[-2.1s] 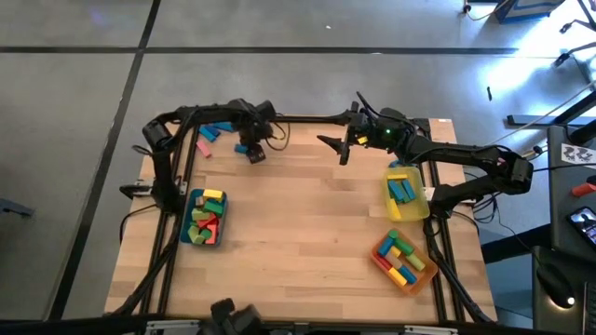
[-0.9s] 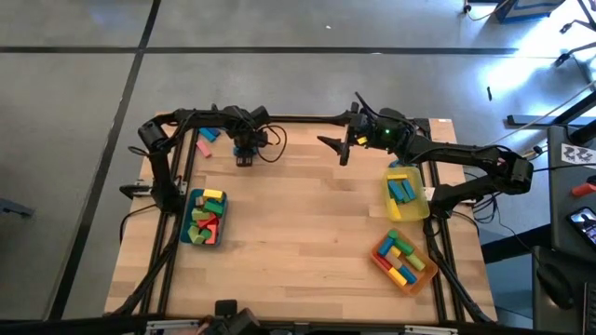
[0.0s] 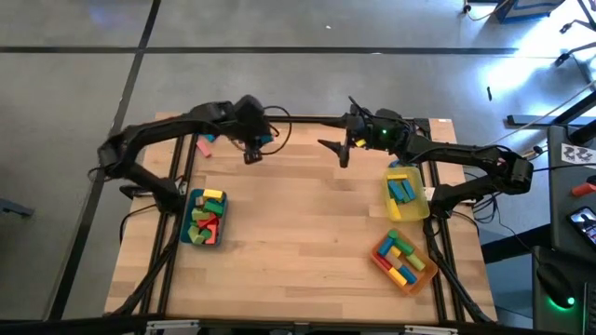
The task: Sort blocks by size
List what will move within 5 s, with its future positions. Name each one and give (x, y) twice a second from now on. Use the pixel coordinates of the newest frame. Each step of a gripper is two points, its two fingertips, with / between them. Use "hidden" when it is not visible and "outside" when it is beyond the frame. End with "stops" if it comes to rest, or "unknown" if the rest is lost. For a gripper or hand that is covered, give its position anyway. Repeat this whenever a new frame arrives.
blue rectangular block: (264, 139) (285, 142) (295, 144) (300, 145) (311, 145) (341, 140) (371, 135) (389, 165) (401, 186) stops
robot's left gripper: (261, 138)/(262, 145) (284, 139)/(284, 147) (295, 140)/(295, 149) (301, 145)/(301, 154) (301, 140)/(301, 152) (273, 147)/(273, 161) (259, 161)/(258, 174) stops
robot's right gripper: (318, 140)/(322, 124) (306, 150)/(306, 132) (293, 160)/(292, 142) (289, 158)/(290, 140) (290, 154)/(290, 145) (317, 151)/(319, 142) (366, 147)/(372, 141) (391, 164)/(398, 160) (398, 179)/(407, 175) (394, 180)/(406, 174) (390, 149)/(404, 144)

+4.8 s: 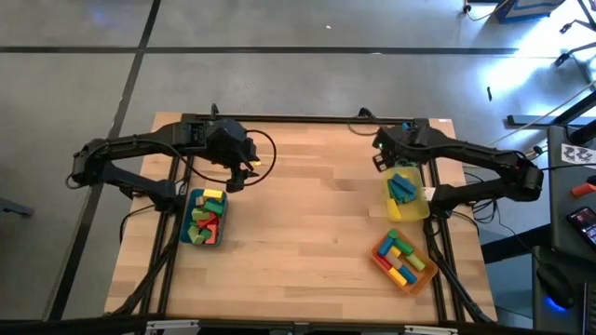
blue rectangular block: (407, 132) hidden (407, 132) (407, 132) (407, 132) (404, 134) (400, 136) (398, 137) (390, 137) stops
robot's right gripper: (390, 157)/(403, 151) (385, 137)/(398, 132) (388, 121)/(401, 116) (395, 129)/(407, 124) (396, 132)/(408, 127) (397, 135)/(408, 130) (394, 137)/(406, 133) (387, 141)/(399, 138) stops

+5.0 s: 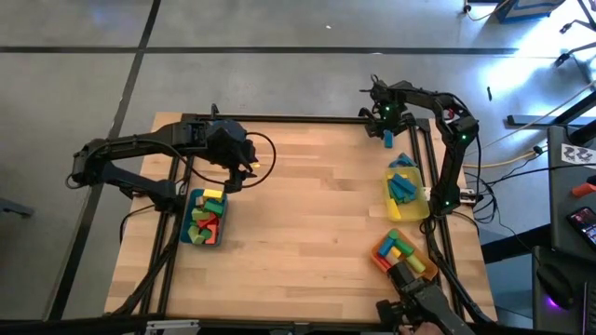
blue rectangular block: (388, 139) (387, 139) (387, 137) (387, 132) (388, 145) (396, 172) (402, 190) stops
robot's left gripper: (257, 162)/(256, 175) (257, 162)/(256, 175) (257, 162)/(256, 175) (257, 162)/(256, 175) (257, 162)/(256, 175) (256, 162)/(255, 176) (256, 162)/(256, 175) (259, 161)/(258, 174) (250, 141)/(254, 154) (236, 123)/(243, 134) (233, 126)/(238, 131)
robot's right gripper: (383, 140)/(394, 138) (384, 140)/(392, 138) (384, 139)/(390, 137) (383, 131)/(389, 129) (383, 142)/(389, 139) (388, 163)/(393, 159) (403, 181)/(409, 178) (402, 185)/(412, 180) (372, 162)/(383, 154) (343, 134)/(351, 123) (325, 132)/(327, 117)

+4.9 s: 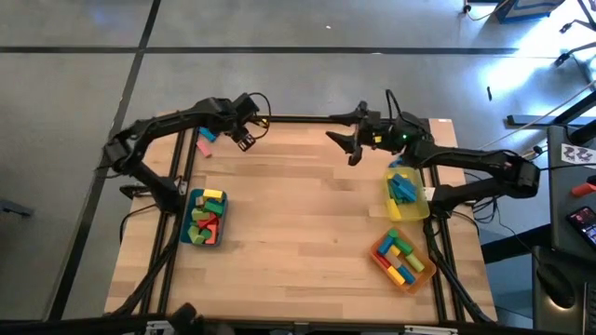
blue rectangular block: hidden (223, 126) (223, 126) (232, 130) hidden hidden hidden (276, 188) hidden hidden (266, 181)
robot's left gripper: (234, 125)/(239, 132) (232, 121)/(233, 121) (227, 125)/(227, 125) (240, 138)/(240, 138) (265, 171)/(265, 171) (275, 179)/(275, 179) (278, 178)/(272, 185) (277, 180)/(270, 188) (278, 180)/(272, 187) (276, 180)/(274, 184) (273, 179)/(271, 186)

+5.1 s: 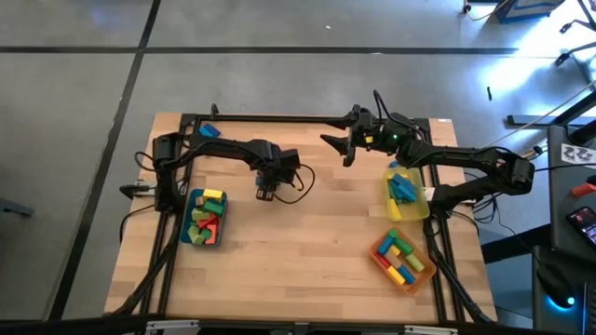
blue rectangular block: (266, 181) (265, 180) (265, 181) (267, 167) (269, 151) (273, 147) (277, 150) (281, 150) (284, 156) (290, 153) (322, 143)
robot's left gripper: (274, 177)/(272, 185) (268, 176)/(267, 186) (267, 180)/(266, 186) (273, 172)/(273, 179) (274, 148)/(275, 156) (277, 143)/(277, 152) (282, 143)/(282, 152) (283, 148)/(284, 158) (286, 152)/(286, 162) (283, 152)/(283, 166) (259, 161)/(261, 174)
robot's right gripper: (320, 135)/(323, 121) (320, 135)/(323, 121) (320, 135)/(323, 121) (320, 136)/(323, 122) (319, 139)/(321, 124) (294, 152)/(294, 137) (281, 158)/(281, 142) (278, 165)/(277, 148) (275, 167)/(275, 154) (278, 166)/(278, 156) (315, 148)/(317, 140)

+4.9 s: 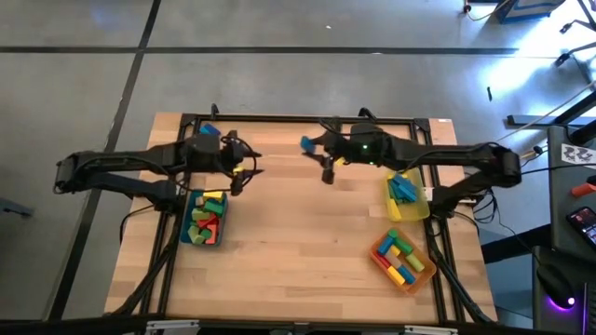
blue rectangular block: (307, 144) (360, 140) (396, 190) (408, 195) (411, 202) stops
robot's left gripper: (262, 156)/(264, 170) (256, 169)/(257, 182) (257, 169)/(258, 181) (257, 169)/(259, 181) (248, 147)/(255, 158) (231, 123)/(240, 132) (231, 121)/(233, 123) (217, 129)/(218, 129) (211, 133)/(211, 133) (230, 143)/(230, 143) (256, 170)/(256, 171)
robot's right gripper: (300, 154)/(302, 144) (360, 150)/(366, 144) (392, 181)/(399, 177) (397, 190)/(407, 184) (382, 174)/(396, 164) (338, 139)/(351, 126) (314, 141)/(321, 121) (310, 151)/(314, 130) stops

